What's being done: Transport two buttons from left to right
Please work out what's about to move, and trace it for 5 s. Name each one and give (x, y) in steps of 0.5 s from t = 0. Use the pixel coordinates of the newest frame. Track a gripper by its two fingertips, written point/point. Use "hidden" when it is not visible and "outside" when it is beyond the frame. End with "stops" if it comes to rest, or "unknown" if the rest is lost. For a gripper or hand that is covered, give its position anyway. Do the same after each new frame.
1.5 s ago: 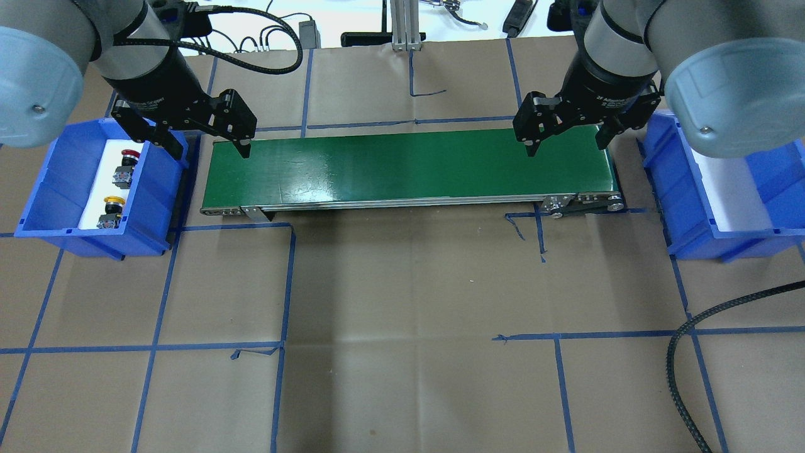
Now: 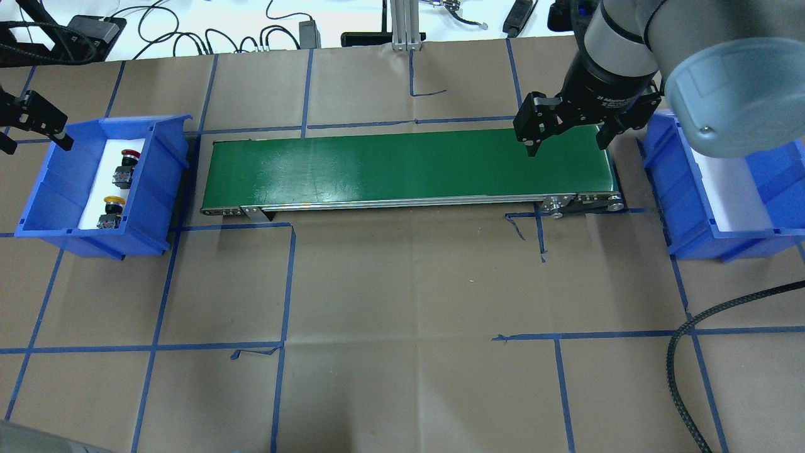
yellow-capped push button: (112, 213) (112, 213) (112, 213) (112, 213) (109, 211) (101, 206) (92, 201) (100, 175) (121, 131) (183, 118) (224, 142)
robot's left gripper: (17, 150)/(68, 147) (33, 166)/(80, 163) (60, 188)/(103, 185) (77, 217)/(119, 213) (87, 224)/(128, 221) (99, 225)/(126, 223) (95, 217)/(114, 216) (57, 185)/(77, 184) (83, 129)/(104, 130) (179, 127)/(199, 127) (228, 160)/(247, 161)

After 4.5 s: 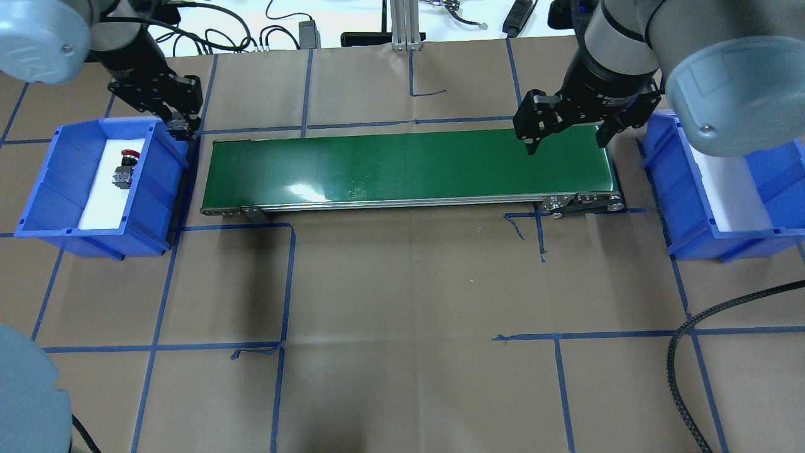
yellow-capped push button: (182, 118) (224, 142) (247, 166) (258, 170) (270, 170) (278, 170) (292, 170) (306, 169) (317, 168) (328, 167) (341, 167)
robot's left gripper: (178, 127)/(199, 127) (228, 160)/(247, 160) (242, 176)/(260, 176) (232, 163)/(263, 162) (193, 124)/(244, 122) (163, 107)/(217, 104) (110, 114)/(162, 112) (60, 132)/(108, 131) (60, 141)/(105, 141) (82, 152)/(124, 152) (103, 166)/(142, 166)

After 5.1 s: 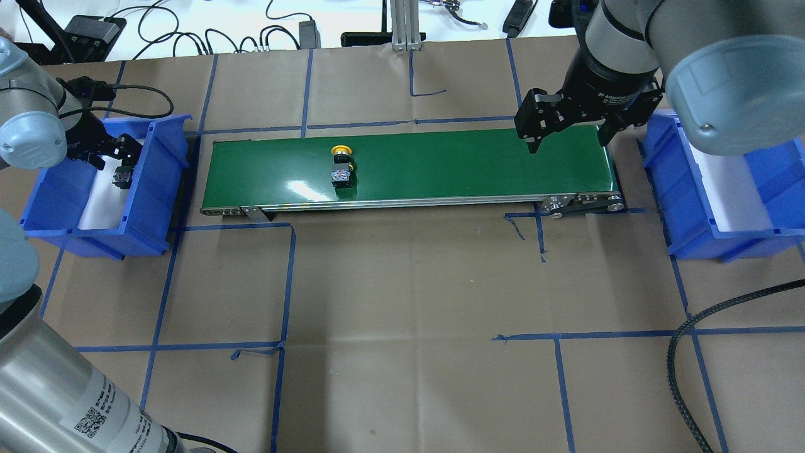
yellow-capped push button: (342, 167) (354, 167) (365, 166) (377, 166) (388, 165) (400, 164) (412, 164) (423, 163) (435, 163) (446, 162) (457, 162)
red-capped push button: (126, 169) (114, 161) (102, 153) (108, 142) (136, 129) (163, 116) (191, 116) (217, 136) (230, 154) (241, 167) (251, 168)
robot's left gripper: (104, 166)/(143, 167) (115, 170)/(144, 170) (110, 164)/(128, 163) (69, 134)/(89, 134) (81, 114)/(102, 115) (147, 103)/(167, 106) (193, 115)/(213, 119) (217, 143)/(236, 144) (231, 165)/(250, 166) (233, 168)/(252, 169) (209, 142)/(252, 145)
robot's right gripper: (533, 147)/(597, 141) (534, 146)/(598, 140) (534, 146)/(599, 140) (534, 146)/(599, 140) (534, 146)/(599, 140) (534, 146)/(599, 140) (534, 146)/(599, 140) (534, 146)/(598, 140) (532, 146)/(596, 140) (522, 125)/(580, 119) (507, 96)/(560, 91)

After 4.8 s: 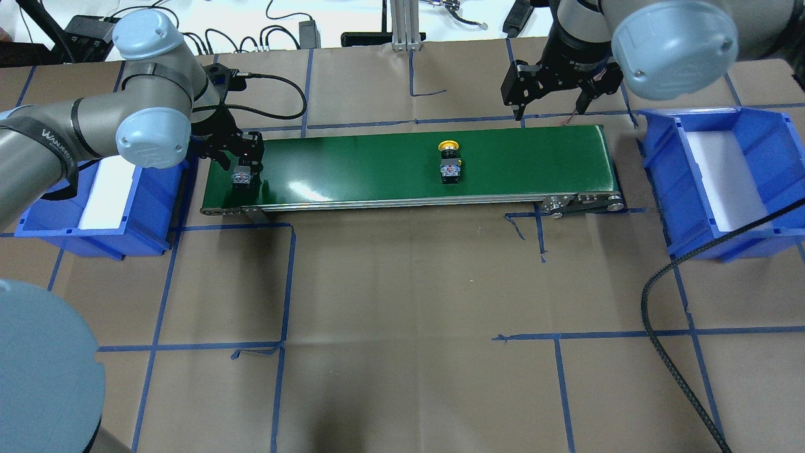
yellow-capped push button: (450, 162) (466, 161) (478, 161) (486, 161) (503, 160) (514, 160) (527, 158) (567, 121) (626, 89) (731, 97) (753, 139)
red-capped push button: (244, 167) (261, 170) (272, 170) (281, 170) (296, 169) (307, 169) (319, 168) (329, 167) (337, 167) (350, 166) (361, 166)
robot's left gripper: (222, 157)/(254, 159) (194, 128)/(241, 130) (168, 132)/(223, 132) (181, 159)/(241, 160) (181, 173)/(242, 174) (180, 170)/(241, 171) stops
robot's right gripper: (513, 101)/(569, 96) (502, 102)/(554, 99) (495, 122)/(544, 119) (494, 131)/(541, 128) (492, 143)/(538, 140) (491, 154)/(536, 152) (509, 160)/(537, 158) (549, 127)/(571, 125) (633, 84)/(655, 82) (729, 84)/(751, 81) (746, 139)/(765, 136)

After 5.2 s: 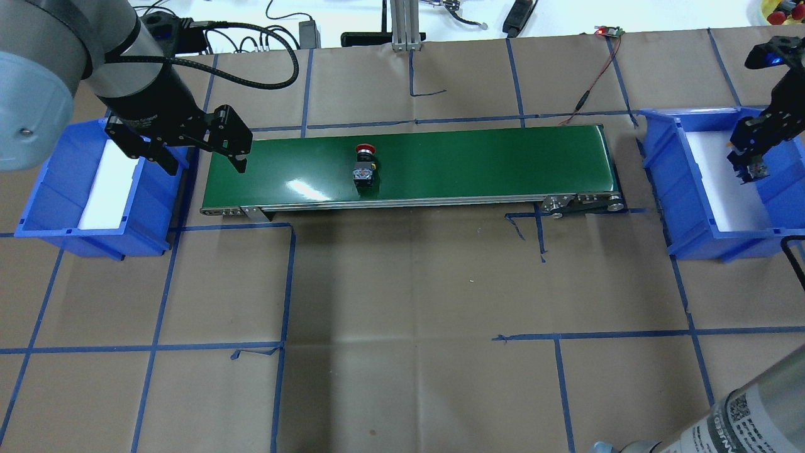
yellow-capped push button: (747, 161) (731, 188) (726, 207) stops
red-capped push button: (365, 166) (373, 165) (385, 165) (396, 164) (406, 164) (417, 163) (427, 162) (438, 162) (448, 162) (457, 161) (467, 161)
robot's right gripper: (734, 159)/(753, 155) (714, 188)/(731, 185) (712, 203)/(729, 200) (706, 211)/(732, 208) (711, 196)/(754, 191) (733, 142)/(785, 135) (662, 58)/(716, 49) (548, 55)/(604, 56) (509, 100)/(564, 99) (504, 118)/(556, 118) (502, 132)/(552, 133)

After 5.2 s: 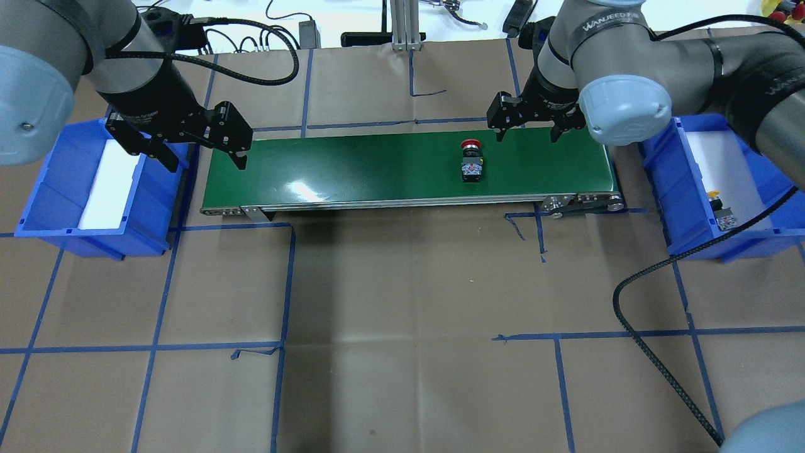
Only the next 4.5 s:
red-capped push button: (472, 161) (482, 160) (494, 160) (505, 160) (512, 160) (578, 126) (655, 89) (678, 106) (701, 123) (717, 136)
robot's right gripper: (501, 136)/(550, 137) (499, 142)/(548, 143) (497, 144)/(544, 146) (494, 156)/(539, 158) (504, 160)/(533, 161) (551, 145)/(572, 145) (644, 86)/(667, 86) (716, 94)/(738, 94) (706, 124)/(726, 123) (703, 146)/(722, 145)

